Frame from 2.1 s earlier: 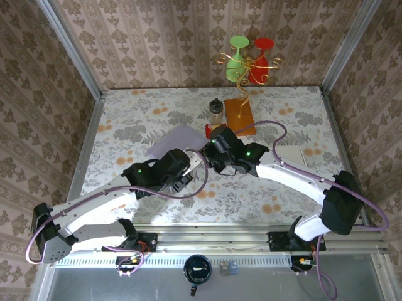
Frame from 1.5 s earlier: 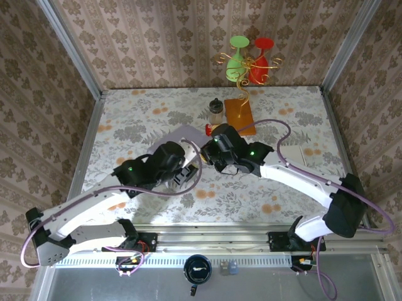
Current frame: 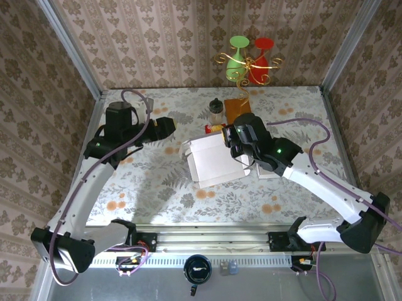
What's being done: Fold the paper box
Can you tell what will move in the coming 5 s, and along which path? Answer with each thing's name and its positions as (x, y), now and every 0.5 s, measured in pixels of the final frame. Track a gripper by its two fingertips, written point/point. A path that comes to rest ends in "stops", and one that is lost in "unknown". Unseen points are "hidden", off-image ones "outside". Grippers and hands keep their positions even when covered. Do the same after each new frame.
lavender and white paper box: (216, 158) (217, 161) (220, 166) (220, 167) (220, 170) (218, 176) (217, 177) (217, 173) stops
robot's left gripper: (166, 127)/(175, 124) (182, 133)/(191, 132) (188, 141)/(198, 139) (189, 147)/(199, 145) (190, 149)/(200, 146) (163, 151)/(173, 147) (159, 174)/(168, 171) (161, 177)/(169, 175) (167, 182)/(174, 182) (171, 181)/(178, 182) (174, 183)/(182, 184)
robot's right gripper: (224, 131)/(224, 132) (224, 131)/(224, 131) (223, 133)/(223, 134) (221, 136)/(221, 136) (221, 140)/(221, 140) (215, 143)/(215, 144) (209, 147)/(209, 147) stops

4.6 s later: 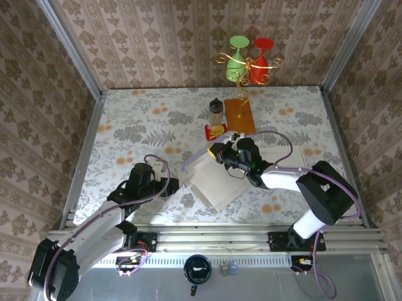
robot's left gripper: (171, 181)/(178, 182) (175, 182)/(182, 184) (178, 179)/(185, 181) (182, 180)/(186, 182) (181, 179)/(186, 181) (183, 171)/(188, 172) (181, 172)/(186, 174) (181, 174)/(187, 175) (180, 173)/(186, 174) (180, 172)/(186, 173) (181, 169)/(186, 170)

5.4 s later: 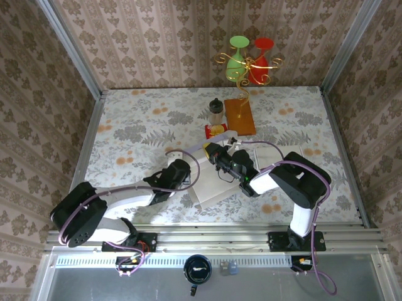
lavender and white paper box: (214, 170) (214, 173) (210, 176) (206, 176) (204, 177) stops
robot's left gripper: (183, 167)/(184, 167) (184, 166)/(184, 166) (183, 163)/(183, 163) (178, 164)/(178, 164) (177, 164)/(177, 164) (177, 162)/(177, 162) stops
robot's right gripper: (203, 146)/(203, 146) (203, 147)/(205, 154) (239, 135)/(242, 145) (257, 154)/(262, 158) (246, 152)/(251, 154) (234, 154)/(239, 155) (228, 159)/(233, 159) (225, 162)/(231, 160) (243, 157)/(251, 155) (235, 154)/(242, 153) (226, 160)/(234, 157)

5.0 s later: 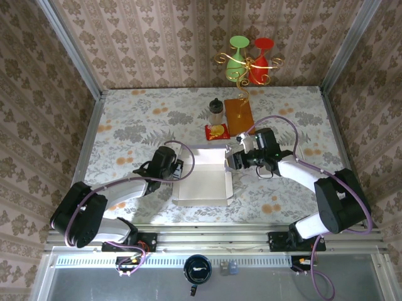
robot's right gripper: (227, 160)/(234, 157) (222, 160)/(228, 157) (221, 162)/(229, 157) (240, 154)/(249, 153) (233, 157)/(241, 155) (225, 159)/(232, 155) (223, 159)/(227, 156) (222, 157)/(227, 154) (222, 154)/(226, 152) (225, 151)/(225, 150) (224, 151)/(225, 151)

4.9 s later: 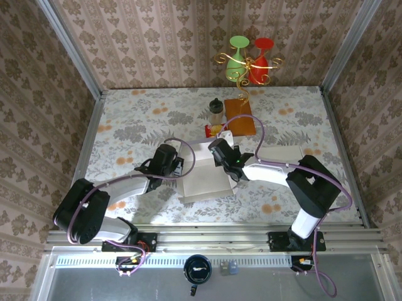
lavender and white paper box: (205, 171) (205, 169) (206, 168) (208, 167) stops
robot's left gripper: (178, 159)/(178, 159) (179, 158)/(179, 158) (180, 158)/(180, 158) (184, 157)/(184, 157) (187, 159)/(187, 159) (188, 159)/(188, 159) (187, 159)/(188, 159) (188, 159)/(188, 159) (189, 158)/(189, 158) (188, 158)/(190, 159) (185, 157)/(188, 157)
robot's right gripper: (224, 150)/(224, 150) (225, 150)/(225, 150) (225, 148)/(225, 148) (231, 151)/(232, 151) (234, 154)/(234, 154) (232, 156)/(236, 156) (232, 155)/(236, 155) (235, 151)/(236, 151) (237, 154)/(237, 154) (236, 156)/(237, 156) (234, 157)/(235, 157)

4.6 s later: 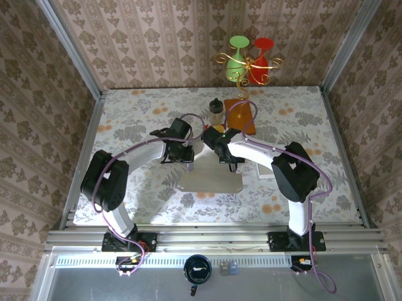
lavender and white paper box: (210, 166) (209, 165) (209, 165) (208, 165) (208, 164) (207, 164) (206, 164) (205, 164) (206, 161) (209, 157) (213, 157)
robot's left gripper: (187, 158)/(190, 159) (185, 156)/(189, 157) (188, 156)/(188, 157) (186, 155)/(189, 156) (187, 154)/(190, 155) (185, 157)/(186, 157) (185, 154)/(185, 154) (178, 153)/(189, 153) (181, 154)/(194, 154) (153, 142)/(166, 138) (150, 162)/(162, 158)
robot's right gripper: (236, 156)/(237, 156) (234, 157)/(235, 157) (235, 159)/(235, 159) (234, 159)/(235, 159) (234, 159)/(235, 159) (232, 158)/(233, 158) (232, 159)/(233, 159) (232, 159)/(233, 159) (232, 159)/(232, 159) (233, 167)/(234, 168) (230, 182)/(231, 182)

